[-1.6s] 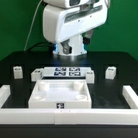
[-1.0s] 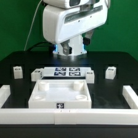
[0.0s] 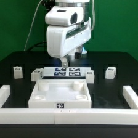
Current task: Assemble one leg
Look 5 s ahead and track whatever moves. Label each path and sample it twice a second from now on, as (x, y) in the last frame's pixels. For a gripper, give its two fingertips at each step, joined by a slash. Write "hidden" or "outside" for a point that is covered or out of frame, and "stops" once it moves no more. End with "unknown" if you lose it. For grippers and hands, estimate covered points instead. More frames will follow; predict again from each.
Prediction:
white square tabletop: (61, 94) (61, 94) (61, 94) (61, 94) (61, 94) (61, 94) (61, 94) (66, 94) (88, 97) (100, 99) (101, 99)
gripper: (67, 66)/(77, 59) (68, 71)/(74, 64) (70, 74)/(73, 67) (65, 81)/(65, 73) (63, 89)/(63, 80) (63, 86)/(63, 83) (63, 85)/(63, 84) (67, 85)/(67, 84) (91, 87)/(90, 86) (97, 89)/(97, 89) (98, 89)/(98, 88)

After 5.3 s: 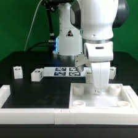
gripper: (98, 92)/(97, 86) (98, 94)/(96, 84) (98, 81)/(99, 73) (96, 78)/(100, 70) (91, 76)/(104, 71) (91, 71)/(109, 70) (94, 70)/(112, 71) (101, 69)/(118, 70) (97, 69)/(115, 70) (101, 67)/(118, 68) (101, 69)/(118, 71)

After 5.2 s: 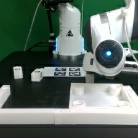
white table leg with tags: (111, 73) (111, 73) (110, 71) (111, 66) (112, 59) (113, 58) (115, 58) (116, 58) (115, 57) (116, 62) (119, 70)
gripper: (102, 70)/(119, 71) (106, 70)/(116, 71) (107, 70)/(115, 71) (107, 58)/(115, 59) (109, 57)/(117, 58) (109, 56)/(117, 56) (110, 56)/(119, 55) (110, 56)/(119, 55) (109, 55)/(119, 54) (108, 60)/(118, 59) (115, 74)/(126, 72)

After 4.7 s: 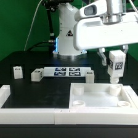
white table leg with tags: (117, 66) (121, 72) (125, 79) (126, 87) (126, 91) (127, 92) stops
gripper: (110, 66)/(120, 65) (116, 75)/(126, 73) (117, 79)/(128, 77) (117, 85)/(128, 83) (118, 90)/(128, 88) (116, 91)/(131, 88) (112, 92)/(135, 87) (116, 78)/outside (116, 79)/outside (113, 80)/(137, 74) (112, 87)/(137, 80)

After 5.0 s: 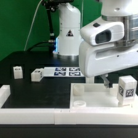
gripper: (112, 87)/(137, 80) (116, 88)/(135, 83) (120, 87)/(131, 84) (119, 86)/(132, 87) (122, 84)/(130, 89) (121, 82)/(135, 91) (118, 84)/outside (115, 88)/outside (121, 88)/(135, 85) (121, 87)/(134, 87) (120, 86)/(132, 89)

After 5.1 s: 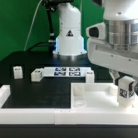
gripper: (121, 86)/(131, 89) (120, 85)/(131, 90) (117, 84)/outside (115, 88)/outside (119, 89)/(137, 86) (122, 88)/(134, 87) (120, 88)/(132, 90) (121, 86)/(130, 91) (117, 84)/(135, 93) (115, 86)/outside (117, 89)/outside

